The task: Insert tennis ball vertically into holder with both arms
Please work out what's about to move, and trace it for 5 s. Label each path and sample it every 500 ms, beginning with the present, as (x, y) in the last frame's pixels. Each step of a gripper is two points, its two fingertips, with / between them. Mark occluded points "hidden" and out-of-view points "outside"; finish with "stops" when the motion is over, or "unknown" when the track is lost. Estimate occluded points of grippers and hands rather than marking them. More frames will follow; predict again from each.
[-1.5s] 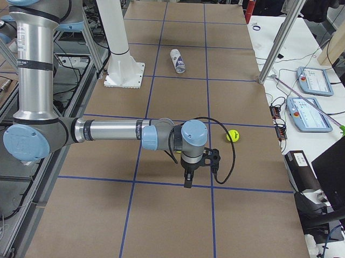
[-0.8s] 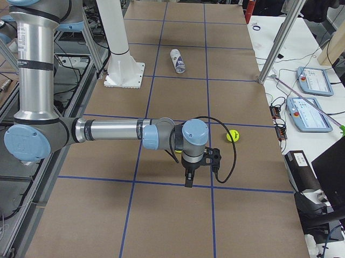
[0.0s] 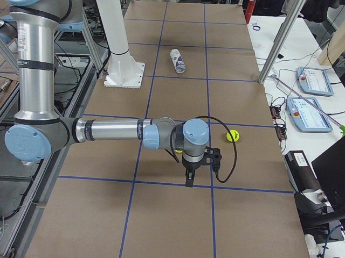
robot's left gripper: outside outside outside outside outside/(209, 4) (213, 13)/(204, 16) (206, 28)/(195, 29) (197, 43)/(186, 44) (190, 51)/(179, 53) (187, 57)/(176, 58) (185, 61)/(174, 62)

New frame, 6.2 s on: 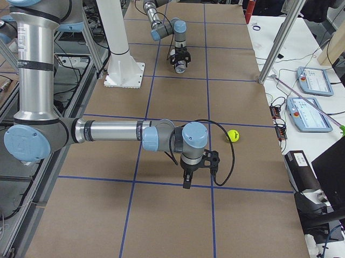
white tennis ball can: (177, 61) (177, 61) (177, 61) (178, 61) (178, 61) (179, 59) (181, 56) (181, 56) (182, 56) (186, 59) (189, 63)
robot's left gripper: (186, 68)/(175, 69) (186, 68)/(175, 70) (186, 69)/(175, 70) (186, 69)/(175, 70) (185, 70)/(176, 71) (186, 67)/(176, 69) (190, 60)/(179, 62) (189, 53)/(178, 54) (191, 49)/(179, 49) (196, 50)/(184, 51) (198, 55)/(187, 56)
robot's right gripper: (189, 166)/(187, 185) (189, 166)/(187, 185) (189, 166)/(187, 184) (189, 166)/(187, 184) (189, 166)/(187, 184) (189, 165)/(187, 184) (189, 165)/(187, 184) (189, 165)/(187, 183) (192, 156)/(192, 174) (197, 145)/(199, 163) (200, 135)/(205, 152)

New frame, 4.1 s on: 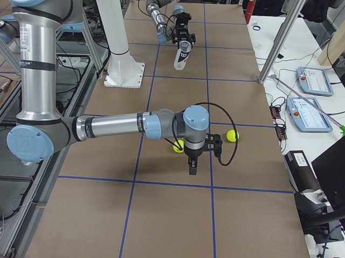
white tennis ball can: (182, 56) (186, 60) (189, 63) (189, 64) (189, 64) (189, 64) (189, 64) (188, 65) (187, 65) stops
yellow tennis ball: (179, 146) (179, 146) (179, 146) (179, 146) (179, 146) (179, 146) (179, 146) (180, 145) (183, 138) (189, 118) (197, 89)
robot's left gripper: (192, 49)/(180, 49) (196, 51)/(185, 52) (198, 55)/(187, 56) (198, 56)/(187, 56) (198, 56)/(187, 57) (197, 56)/(186, 57) (197, 56)/(186, 57) (197, 56)/(186, 57) (196, 57)/(185, 57) (194, 57)/(183, 58) (192, 58)/(182, 59)
robot's right gripper: (192, 154)/(192, 172) (198, 144)/(200, 162) (200, 134)/(204, 151) (192, 123)/(194, 139) (183, 128)/(184, 142) (181, 135)/(182, 149) (179, 139)/(180, 152) (178, 142)/(179, 152) (180, 135)/(181, 144) (189, 117)/(191, 127) (199, 93)/(200, 103)

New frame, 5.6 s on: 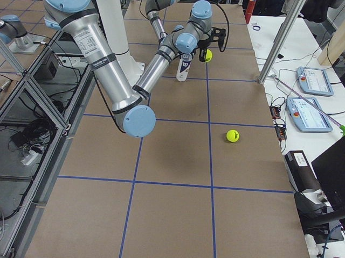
yellow tennis ball: (205, 55) (197, 45) (191, 47) (188, 49) hidden hidden hidden hidden hidden hidden hidden
robot's left gripper: (192, 58)/(181, 59) (192, 58)/(181, 58) (192, 58)/(181, 59) (192, 58)/(181, 59) (192, 58)/(181, 59) (192, 58)/(181, 59) (192, 58)/(181, 58) (192, 58)/(180, 58) (192, 57)/(179, 57) (189, 55)/(176, 55) (189, 52)/(176, 50)
robot's right gripper: (205, 53)/(204, 62) (198, 41)/(195, 50) (191, 44)/(188, 52) (188, 47)/(186, 55) (187, 47)/(184, 57) (187, 46)/(183, 57) (187, 46)/(183, 57) (188, 46)/(184, 57) (188, 46)/(185, 57) (190, 46)/(187, 57) (196, 52)/(194, 63)

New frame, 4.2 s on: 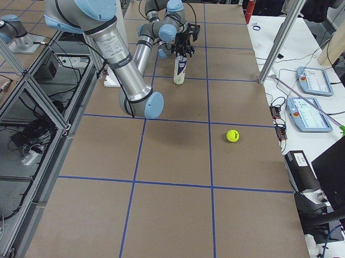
yellow tennis ball: (232, 135) (232, 135) (232, 135) (232, 135) (232, 135) (232, 135) (232, 135) (232, 136) (233, 134) (236, 121) (219, 93)
robot's left gripper: (191, 57)/(178, 56) (189, 54)/(176, 53) (191, 48)/(178, 47) (196, 47)/(184, 46) (199, 46)/(187, 45) (199, 45)/(187, 44) (198, 44)/(186, 43) (198, 44)/(186, 43) (198, 44)/(186, 43) (198, 44)/(186, 43) (196, 47)/(185, 46)
robot's right gripper: (189, 46)/(185, 57) (192, 47)/(189, 59) (200, 58)/(199, 70) (214, 86)/(216, 97) (228, 114)/(232, 127) (237, 130)/(241, 143) (237, 127)/(240, 140) (232, 129)/(235, 141) (231, 132)/(234, 141) (234, 118)/(237, 127) (225, 90)/(226, 99)

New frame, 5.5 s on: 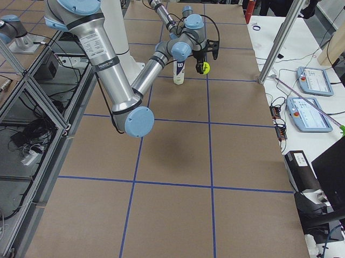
yellow tennis ball: (203, 68) (195, 61) (186, 54) (180, 48) hidden hidden hidden hidden hidden hidden hidden
robot's left gripper: (197, 48)/(185, 47) (196, 48)/(185, 47) (196, 49)/(185, 47) (196, 49)/(184, 47) (196, 49)/(184, 47) (196, 49)/(184, 47) (196, 48)/(185, 47) (204, 40)/(194, 39) (215, 21)/(207, 20) (222, 10)/(216, 10) (218, 5)/(215, 7)
robot's right gripper: (204, 65)/(202, 74) (185, 53)/(183, 61) (179, 48)/(176, 55) (181, 46)/(179, 53) (182, 46)/(179, 54) (182, 44)/(178, 54) (188, 45)/(184, 56) (207, 62)/(206, 72) (223, 88)/(226, 100) (226, 117)/(231, 131) (221, 135)/(226, 150)

